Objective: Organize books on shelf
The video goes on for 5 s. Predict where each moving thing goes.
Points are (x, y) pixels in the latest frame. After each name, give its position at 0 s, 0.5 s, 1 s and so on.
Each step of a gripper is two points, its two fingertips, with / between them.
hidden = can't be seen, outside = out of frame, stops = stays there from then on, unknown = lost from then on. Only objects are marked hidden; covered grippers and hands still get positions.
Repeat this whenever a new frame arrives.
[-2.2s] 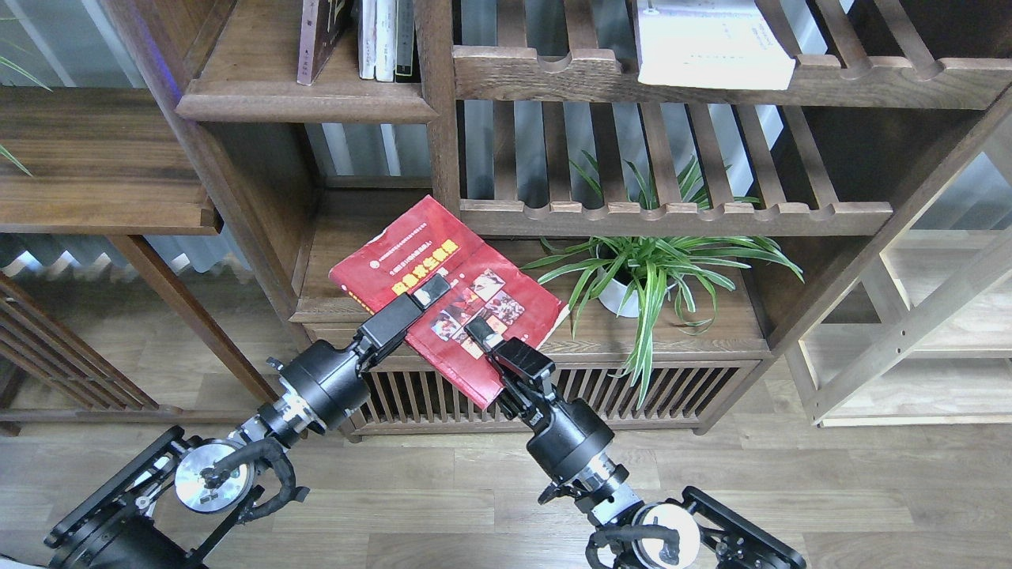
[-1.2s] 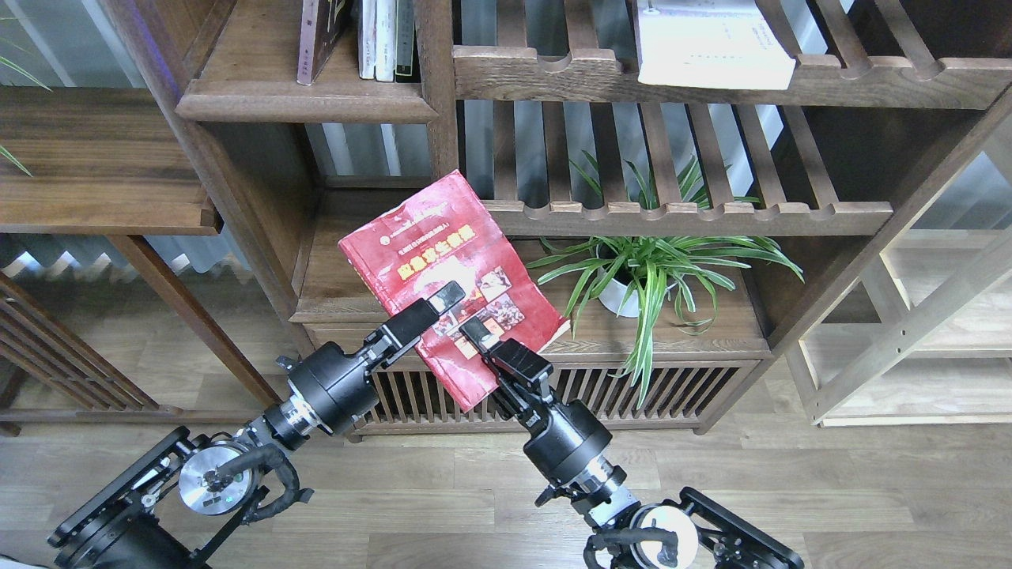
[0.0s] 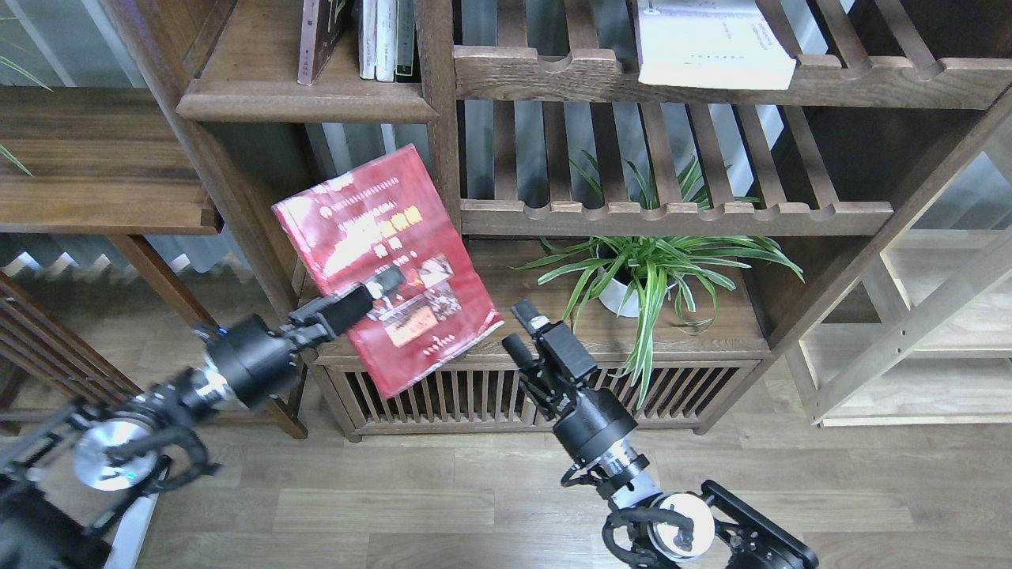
red book: (387, 269) (285, 220) (198, 120) (151, 42) (162, 13) (193, 18) (222, 16) (233, 12) (246, 8) (265, 10) (261, 13)
robot's left gripper: (407, 276)/(409, 279) (302, 222)/(303, 225) (211, 91)/(211, 92) outside outside outside outside outside outside outside outside
robot's right gripper: (536, 308)/(478, 342) (605, 315)/(549, 340) (597, 323)/(542, 352) (584, 327)/(530, 358) (581, 321)/(527, 354) (576, 319)/(523, 352) (574, 325)/(521, 358) (575, 326)/(521, 360) (574, 333)/(521, 366) (582, 347)/(529, 381) (581, 347)/(529, 381)

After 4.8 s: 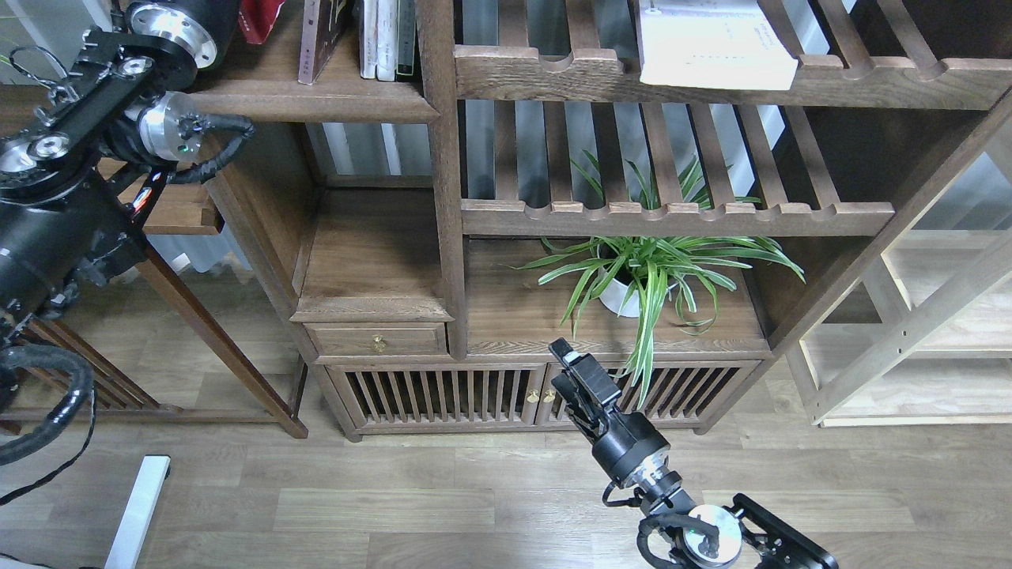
red book: (261, 10) (263, 19) (266, 22) (263, 22) (274, 25) stops
robot's left gripper: outside outside outside outside outside outside outside outside/(380, 33) (392, 155)/(453, 225) (388, 217)/(434, 278) (381, 227)/(426, 287)
robot's right gripper: (582, 347)/(529, 381) (581, 346)/(529, 380) (582, 347)/(530, 381) (591, 346)/(539, 380) (622, 333)/(570, 366) (672, 300)/(615, 324) (725, 275)/(666, 289) (757, 228)/(695, 235) (759, 160)/(693, 168) (730, 89)/(663, 103) (703, 70)/(646, 85)

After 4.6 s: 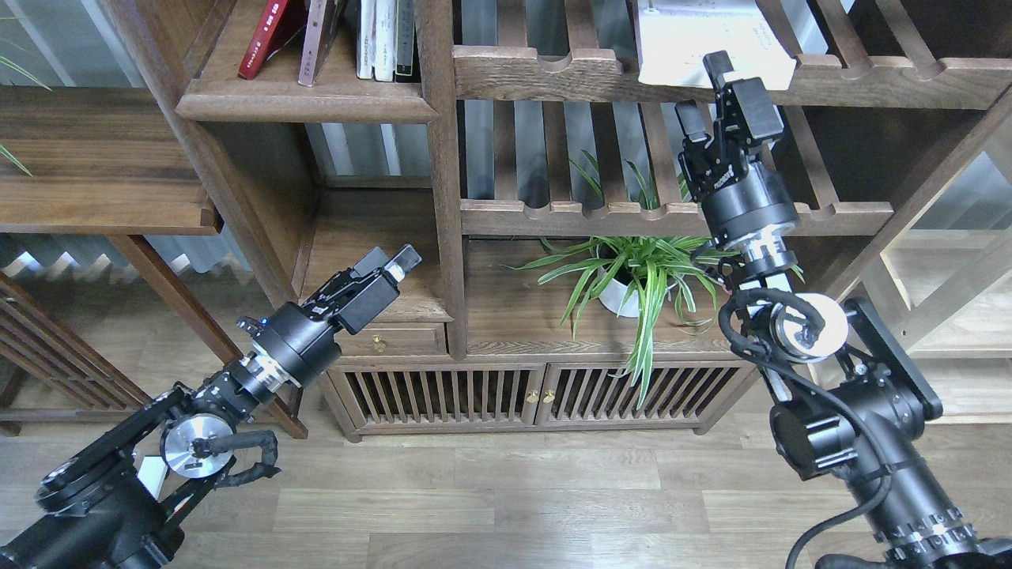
white book: (710, 35) (710, 35) (713, 34) (721, 29) (710, 32) (665, 56) (583, 99) (514, 156) (463, 204) (470, 210) (469, 228)
robot's left gripper: (383, 224)/(428, 285) (380, 228)/(425, 288) (375, 233)/(420, 292) (375, 232)/(420, 292) (368, 221)/(418, 278) (397, 228)/(447, 287) (410, 220)/(463, 282) (380, 205)/(435, 265) (366, 216)/(420, 276) (354, 225)/(407, 284) (366, 215)/(420, 277)
robot's right gripper: (721, 79)/(654, 94) (697, 66)/(644, 80) (707, 63)/(670, 71) (730, 48)/(726, 49) (712, 38)/(709, 38) (658, 85)/(656, 85) (588, 139)/(586, 140) (502, 200)/(501, 201) (488, 232)/(486, 233) (495, 237)/(492, 238) (493, 251)/(490, 252)

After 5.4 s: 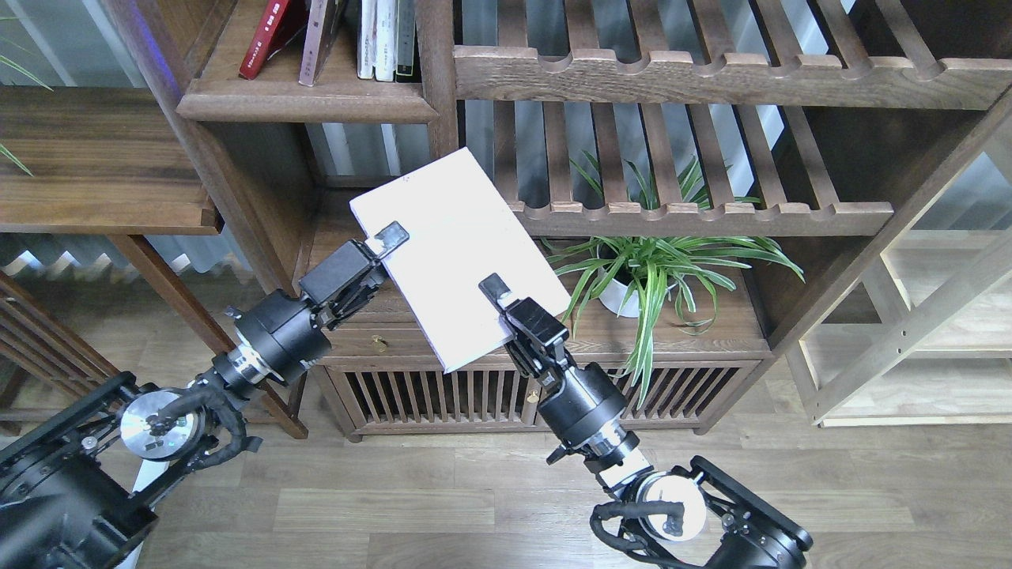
white book: (459, 259) (452, 263) (449, 265) (448, 261) (448, 255) (442, 255) (407, 241) (325, 172) (233, 58) (195, 19) (205, 19)
robot's left gripper: (385, 215)/(438, 279) (417, 235)/(465, 300) (435, 244)/(464, 284) (444, 263)/(456, 280) (452, 267)/(455, 271) (451, 267)/(454, 272) (424, 255)/(425, 258) (333, 189)/(333, 189) (225, 43)/(225, 43) outside outside
robot's right gripper: (484, 281)/(482, 282) (479, 284)/(477, 286) (474, 286)/(471, 288) (473, 283)/(470, 285) (475, 278)/(466, 285) (500, 256)/(452, 290) (543, 224)/(488, 256) (579, 232)/(526, 259) (587, 240)/(537, 270) (599, 250)/(550, 281) (607, 252)/(557, 284)

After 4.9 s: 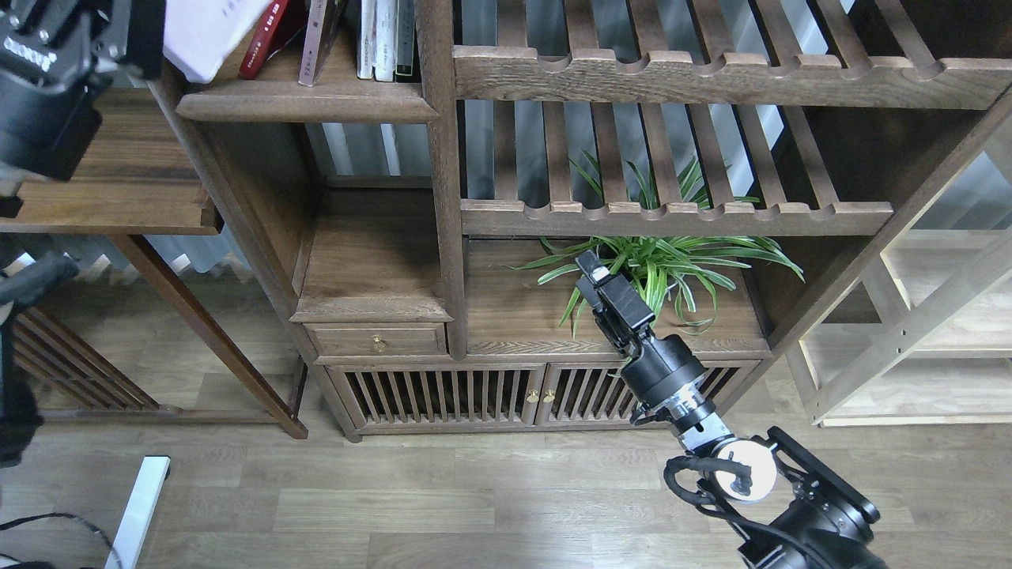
white book: (207, 19) (195, 17) (190, 16) hidden hidden hidden hidden (213, 19) (219, 23) (232, 24) (232, 24)
robot's right gripper: (606, 251)/(557, 283) (610, 260)/(561, 292) (593, 266)/(544, 296) (586, 268)/(537, 299) (591, 269)/(542, 299) (589, 269)/(540, 300) (590, 268)/(541, 299) (591, 265)/(542, 296) (591, 263)/(541, 294) (592, 261)/(538, 294) (598, 260)/(542, 294)

